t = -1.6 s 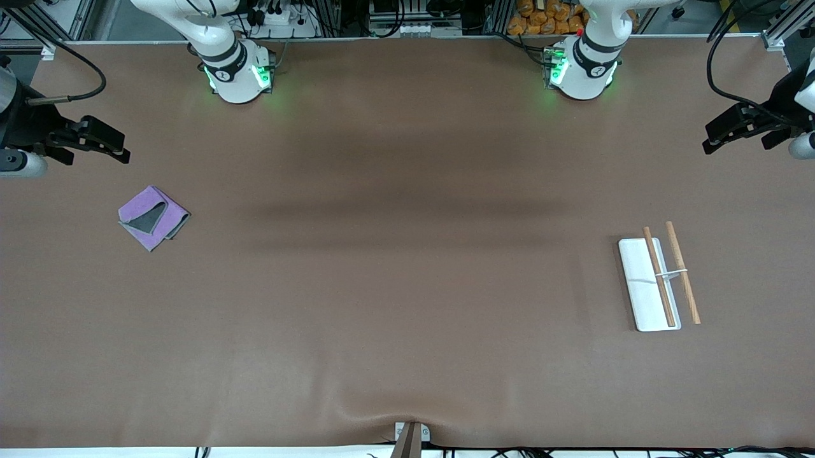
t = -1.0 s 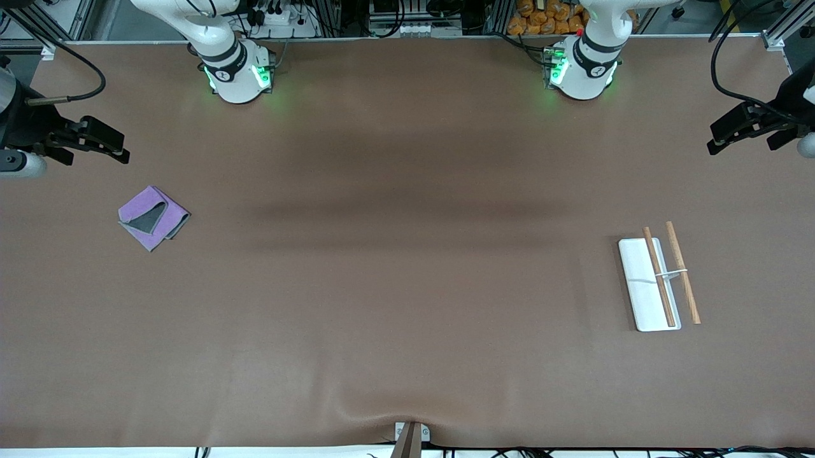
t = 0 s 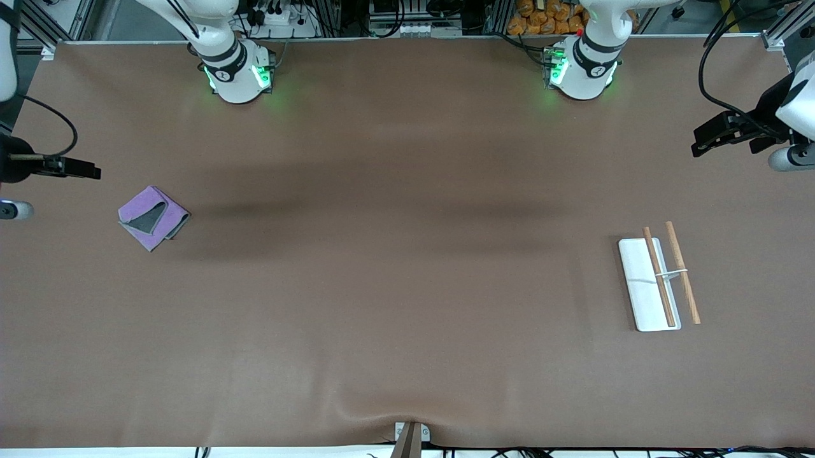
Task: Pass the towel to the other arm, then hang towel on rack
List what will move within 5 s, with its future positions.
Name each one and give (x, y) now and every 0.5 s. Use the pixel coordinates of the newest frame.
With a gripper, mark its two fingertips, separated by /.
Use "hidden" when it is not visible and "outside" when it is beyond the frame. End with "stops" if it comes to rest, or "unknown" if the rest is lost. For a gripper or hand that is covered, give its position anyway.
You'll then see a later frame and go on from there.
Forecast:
purple and grey towel: (153, 218) (153, 218) (153, 218) (153, 218) (153, 218) (153, 218) (154, 217) (156, 216) (159, 213) (171, 204) (204, 189)
robot's left gripper: (696, 153)/(749, 149) (692, 155)/(744, 151) (690, 156)/(742, 152) (688, 158)/(739, 155) stops
robot's right gripper: (53, 170)/(98, 174) (71, 191)/(109, 190) (107, 198)/(140, 196) (126, 199)/(158, 197) (138, 203)/(164, 201) (147, 203)/(170, 200) (148, 202)/(165, 200) (156, 201)/(158, 201) (156, 194)/(157, 194) (151, 183)/(152, 183) (173, 167)/(174, 167)

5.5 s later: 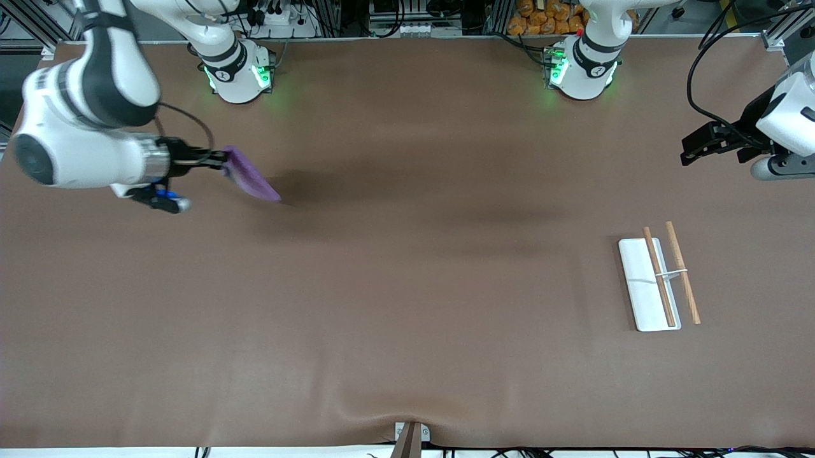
purple and grey towel: (251, 176) (351, 173) (377, 180) (411, 185) (447, 198) (464, 200) (473, 190) (474, 188) (478, 190) (487, 194) (522, 208)
robot's left gripper: (684, 161)/(736, 158) (637, 177)/(688, 174) (607, 215)/(650, 205) (551, 224)/(586, 208) (507, 213)/(538, 191) (493, 207)/(516, 186) (475, 200)/(495, 181) (470, 185)/(489, 169) (475, 173)/(489, 162) (486, 170)/(487, 169) (542, 195)/(542, 195)
robot's right gripper: (228, 155)/(229, 155) (328, 150)/(329, 151) (366, 151)/(367, 152) (402, 155)/(402, 156) (450, 170)/(450, 171) (463, 168)/(463, 169) (476, 154)/(476, 155) (475, 153)/(475, 154) (477, 152)/(477, 153) (477, 151)/(478, 152) (473, 142)/(479, 163)

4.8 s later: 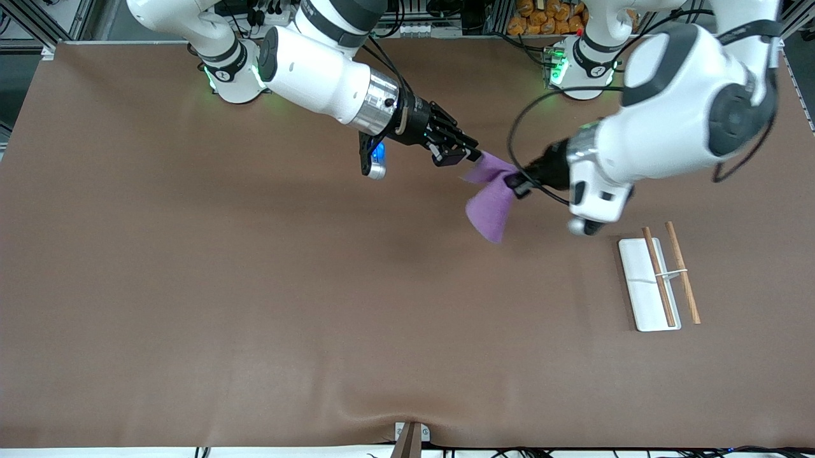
purple and grey towel: (492, 196) (563, 224) (635, 251) (649, 262) (663, 271) (675, 275) stops
robot's left gripper: (508, 181)/(509, 180) (588, 216)/(588, 215) (660, 243)/(661, 243) (681, 253)/(681, 253) (698, 270)/(699, 269) (719, 271)/(720, 271) (719, 270)/(720, 269) (715, 276)/(724, 269) (720, 280)/(733, 269) (713, 283)/(727, 271) (726, 278)/(743, 267)
robot's right gripper: (476, 148)/(479, 157) (461, 138)/(471, 172) (383, 144)/(398, 182) (294, 135)/(318, 167) (196, 150)/(231, 169) (137, 162)/(184, 166) (82, 169)/(127, 169) (86, 158)/(132, 159) (65, 167)/(113, 167) stops

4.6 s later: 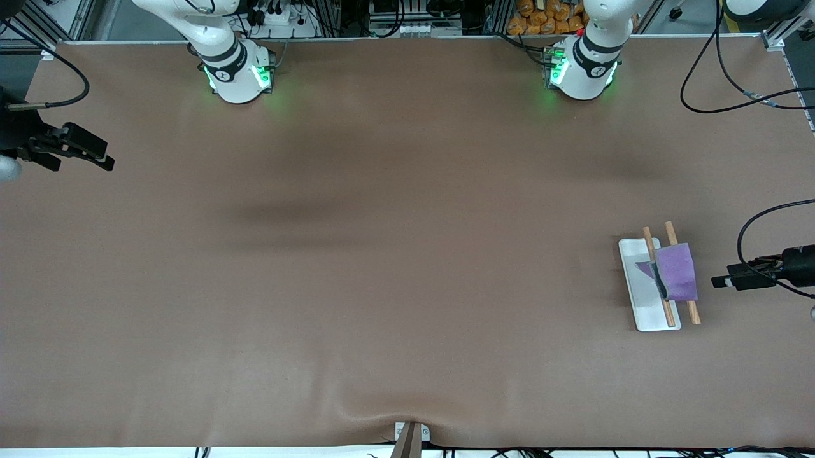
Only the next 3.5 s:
robot's left gripper: (715, 283)/(729, 271) (731, 276)/(751, 265) (726, 249)/(765, 244) (723, 215)/(769, 211) (703, 202)/(752, 202) (686, 180)/(740, 180) (693, 162)/(747, 160) (694, 160)/(747, 155)

